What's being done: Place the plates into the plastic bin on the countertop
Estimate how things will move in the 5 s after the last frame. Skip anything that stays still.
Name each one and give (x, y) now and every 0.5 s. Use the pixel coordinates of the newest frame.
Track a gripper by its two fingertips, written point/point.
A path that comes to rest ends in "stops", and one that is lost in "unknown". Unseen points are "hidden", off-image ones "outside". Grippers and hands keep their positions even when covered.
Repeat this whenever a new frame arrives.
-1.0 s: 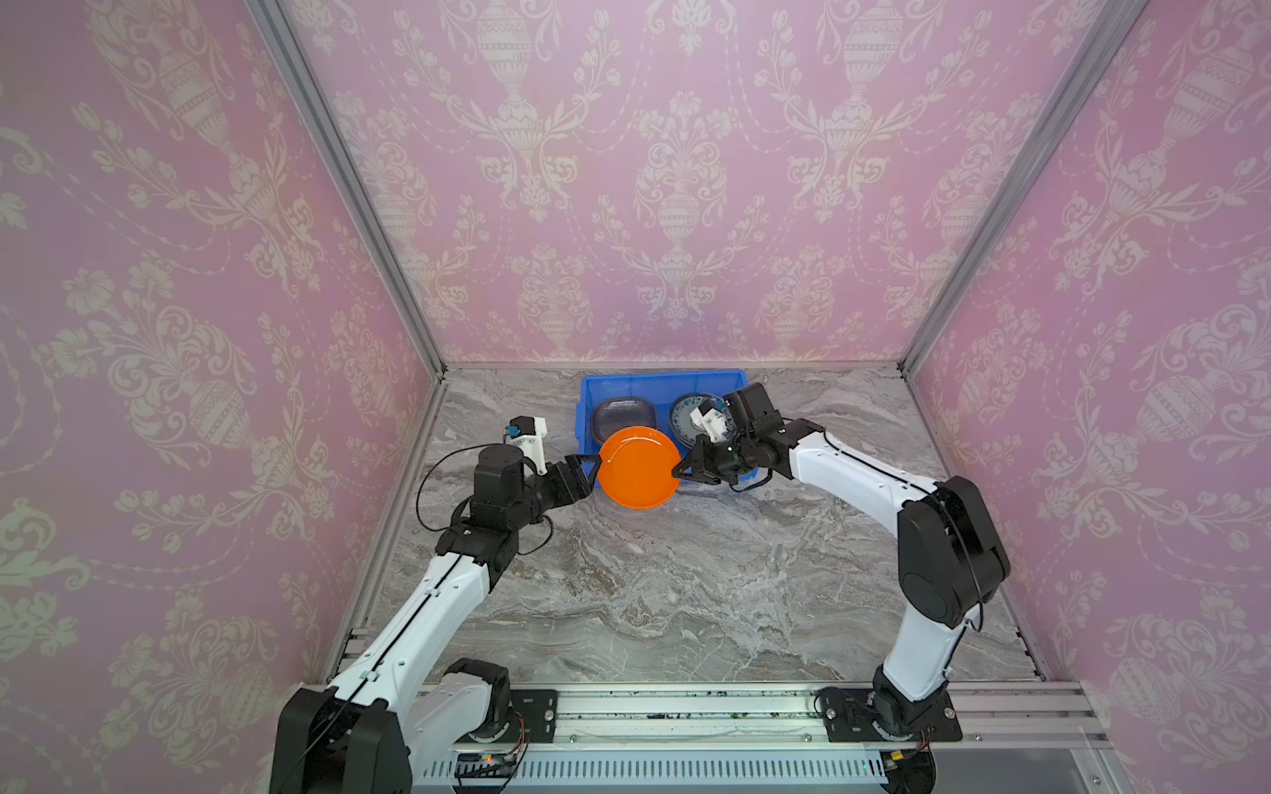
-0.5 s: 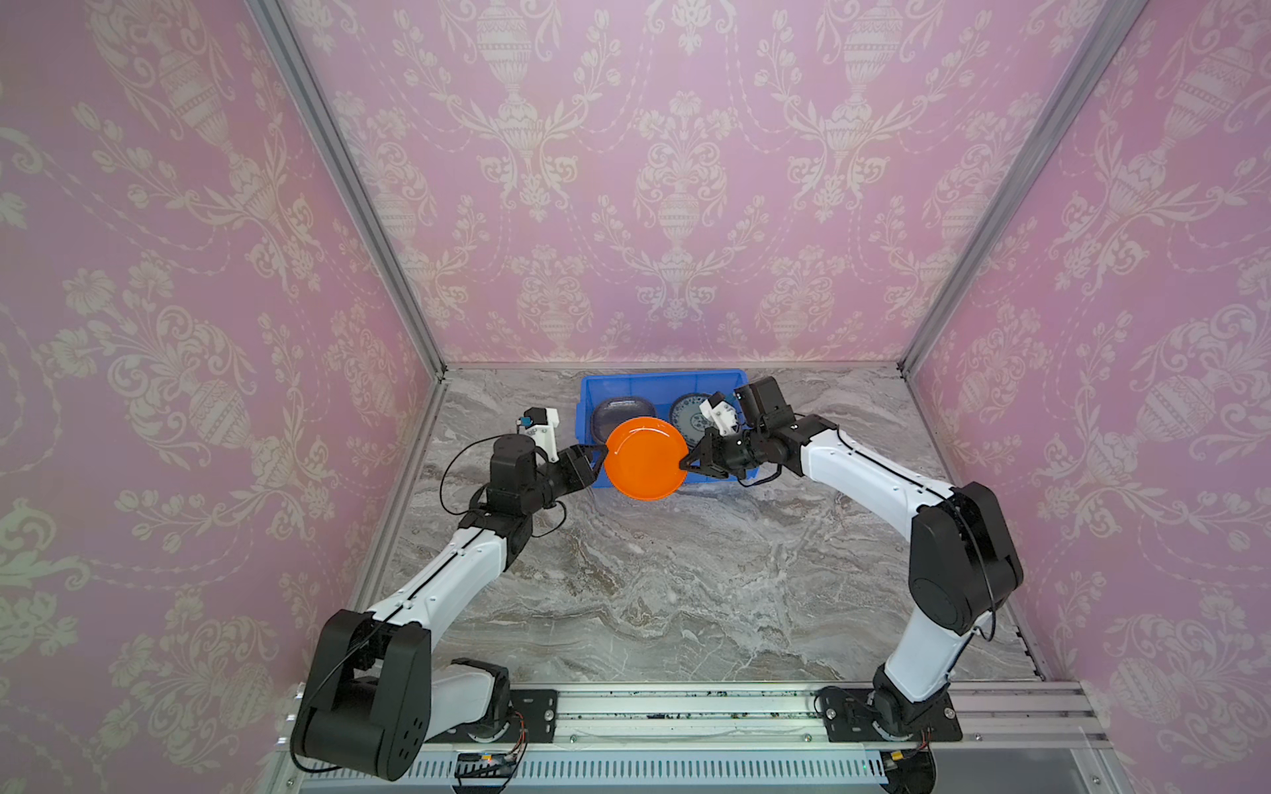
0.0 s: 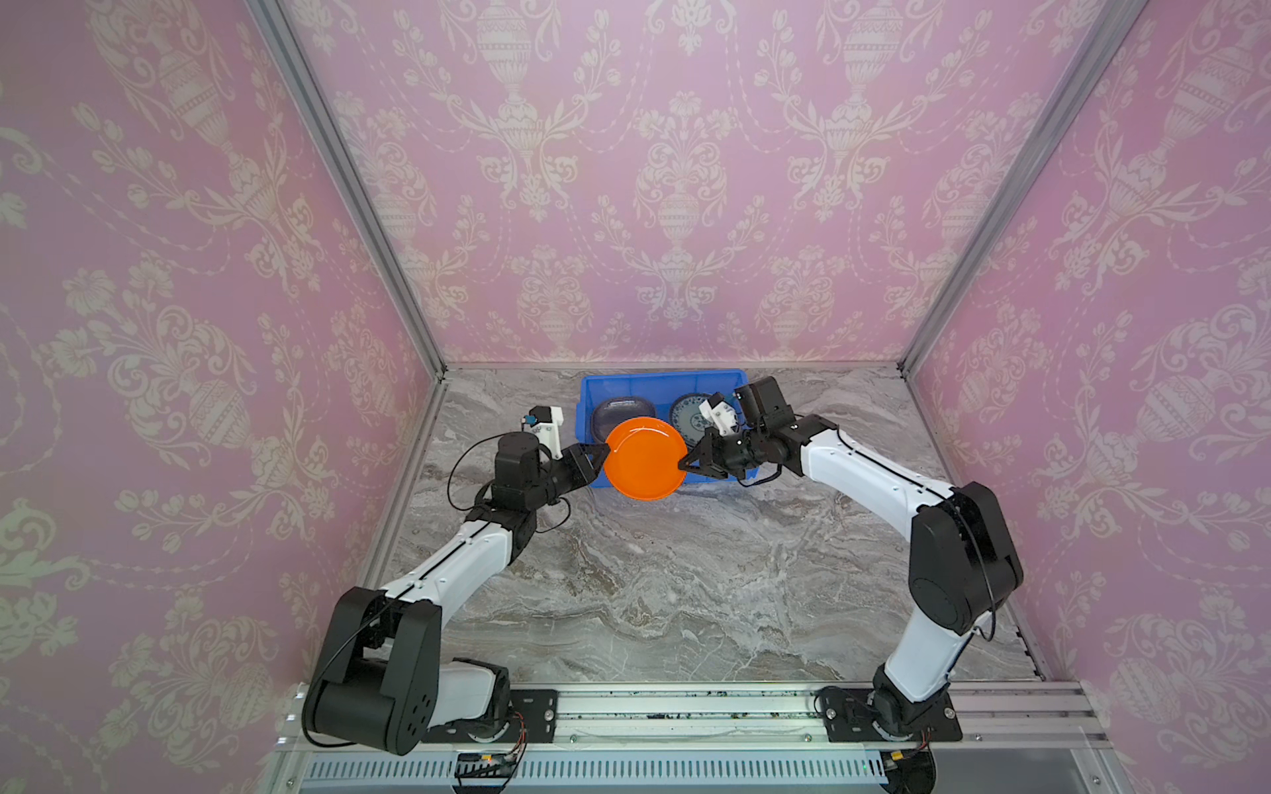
orange plate: (645, 459) (647, 451) (649, 439) (686, 404) (709, 407) (708, 411) stops
robot's left gripper: (601, 452)/(608, 448) (608, 449)/(609, 448) (613, 431)/(614, 430) (652, 393)/(654, 393) (673, 398)/(675, 397) (673, 403)/(675, 403) (672, 408)/(674, 408) stops
robot's right gripper: (679, 466)/(680, 466) (679, 465)/(680, 465) (680, 447)/(690, 453) (754, 418)/(765, 429) (767, 425)/(779, 437) stops

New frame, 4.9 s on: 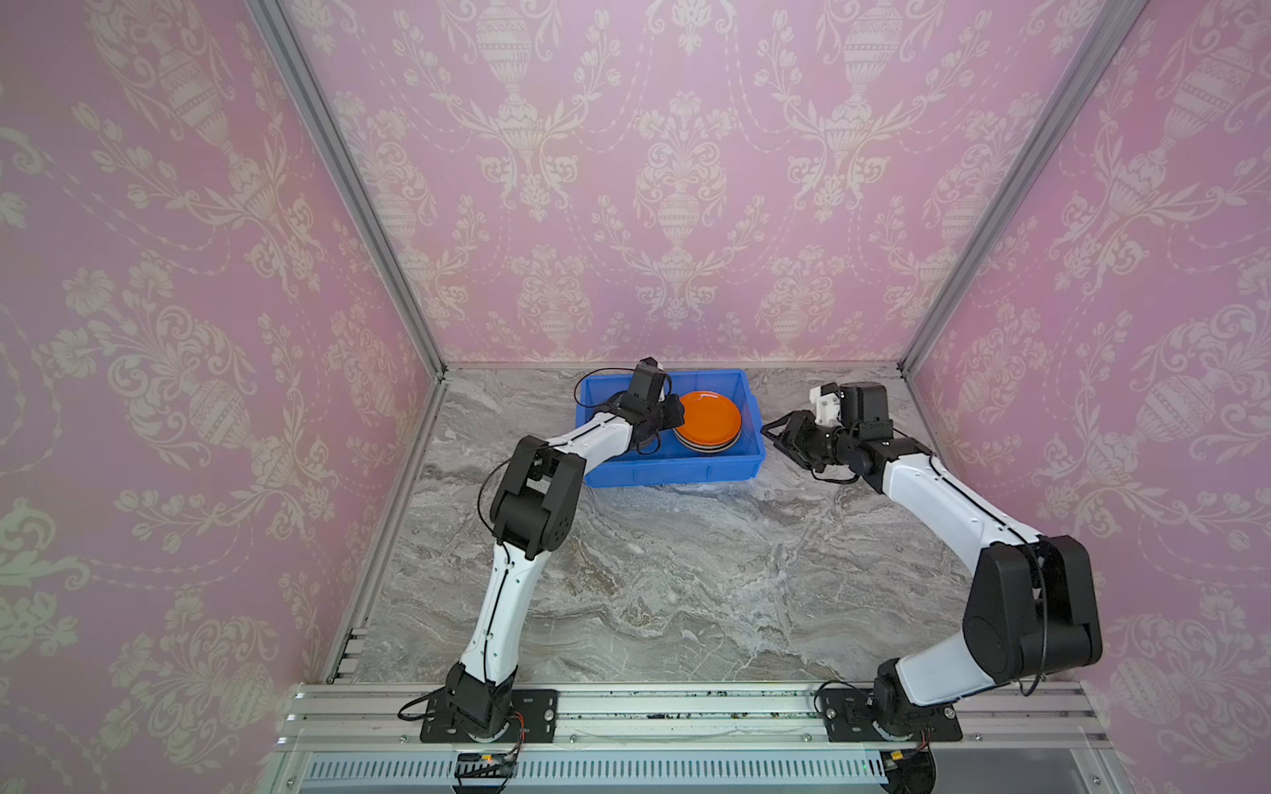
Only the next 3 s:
robot's left gripper: (671, 411)/(683, 409) (647, 387)/(689, 383) (585, 401)/(635, 408) (490, 479)/(541, 478) (471, 489)/(520, 481) stops
robot's right gripper: (763, 429)/(774, 442) (763, 429)/(775, 441) (769, 414)/(805, 428) (764, 436)/(809, 438) (784, 454)/(834, 452) (823, 482)/(875, 486) (817, 473)/(865, 477)

